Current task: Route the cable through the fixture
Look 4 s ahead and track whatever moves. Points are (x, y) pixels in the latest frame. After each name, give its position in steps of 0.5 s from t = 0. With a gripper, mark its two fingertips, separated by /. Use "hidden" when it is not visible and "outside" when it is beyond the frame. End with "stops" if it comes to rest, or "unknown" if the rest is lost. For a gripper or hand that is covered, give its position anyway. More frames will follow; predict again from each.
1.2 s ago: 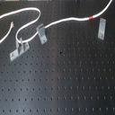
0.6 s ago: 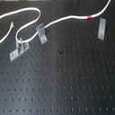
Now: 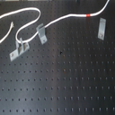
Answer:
white cable with red band: (46, 27) (45, 26) (45, 25) (45, 24) (45, 23) (46, 22) (46, 21) stops
robot gripper: outside outside (109, 12)/(111, 10) (106, 14)/(107, 12) (102, 16)/(104, 13) (96, 20)/(96, 16) (94, 23)/(94, 19) (92, 26)/(93, 22) (91, 29)/(92, 25)

